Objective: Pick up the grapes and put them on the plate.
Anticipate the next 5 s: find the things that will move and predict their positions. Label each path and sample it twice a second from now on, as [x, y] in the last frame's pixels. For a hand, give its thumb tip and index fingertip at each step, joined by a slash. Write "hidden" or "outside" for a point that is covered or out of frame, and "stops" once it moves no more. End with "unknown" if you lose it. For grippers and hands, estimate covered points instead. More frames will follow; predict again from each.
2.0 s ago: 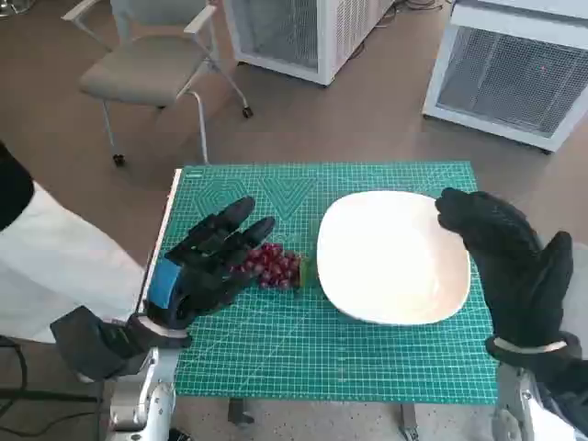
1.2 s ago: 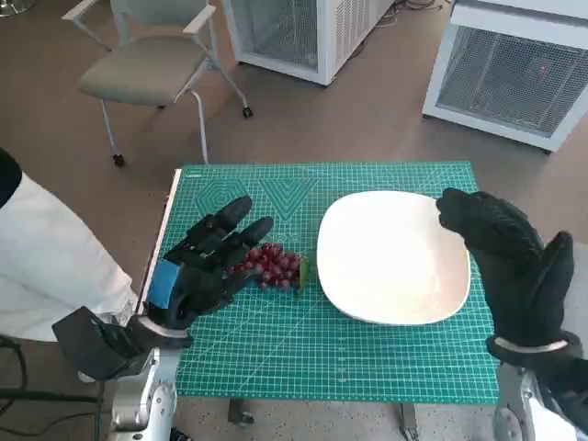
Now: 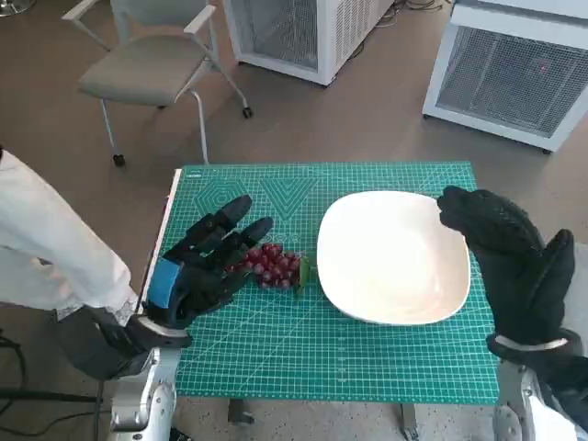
left black-gloved robot hand: [253, 272]/[271, 220] [248, 272]/[250, 213] [241, 291]/[249, 205] [251, 298]/[265, 212] [259, 299]/[277, 218] [263, 292]/[284, 222] [266, 286]/[288, 230] [266, 287]/[288, 235] [265, 286]/[286, 237] [265, 284]/[285, 235] [266, 280]/[288, 243]

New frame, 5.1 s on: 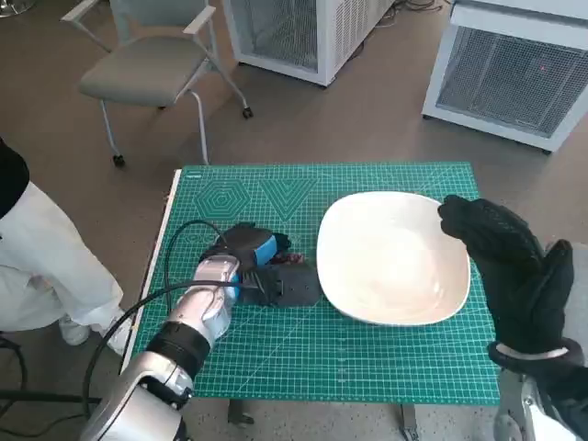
bunch of red grapes: [262, 266] [262, 266] [261, 266] [259, 261] [257, 247] [256, 238] [262, 236] [287, 235] [365, 218] [402, 212] [401, 219]
left black-gloved robot hand: [266, 279]/[288, 245] [265, 277]/[286, 249] [264, 274]/[283, 253] [263, 270]/[282, 249] [261, 258]/[284, 233] [259, 252]/[281, 222] [263, 251]/[286, 217] [288, 247]/[314, 214] [360, 223]/[393, 191] [398, 222]/[435, 189] [398, 226]/[435, 198]
right black-gloved robot hand: [564, 242]/[448, 198] [563, 241]/[447, 198] [562, 241]/[447, 198] [561, 240]/[447, 197] [560, 239]/[447, 197] [560, 238]/[447, 196] [561, 237]/[447, 195] [563, 237]/[448, 194] [570, 243]/[453, 198] [580, 252]/[463, 203] [582, 255]/[467, 204]

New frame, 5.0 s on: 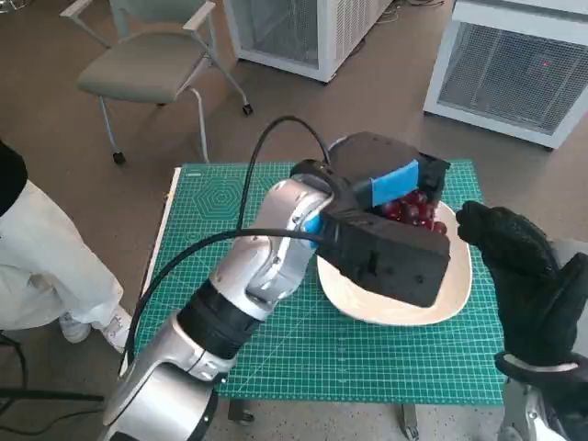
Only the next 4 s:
bunch of red grapes: [401, 219] [397, 241] [393, 264] [390, 282] stops
left black-gloved robot hand: [398, 226]/[435, 198] [398, 225]/[440, 183] [397, 224]/[444, 168] [388, 225]/[435, 157] [346, 236]/[369, 165] [304, 246]/[304, 174] [285, 256]/[275, 184] [280, 267]/[272, 196] [277, 273]/[270, 203]
right black-gloved robot hand: [582, 255]/[467, 204] [582, 255]/[466, 204] [582, 255]/[466, 204] [581, 254]/[465, 204] [579, 252]/[463, 203] [576, 251]/[461, 202] [575, 247]/[460, 200] [574, 243]/[458, 197] [574, 241]/[458, 196]

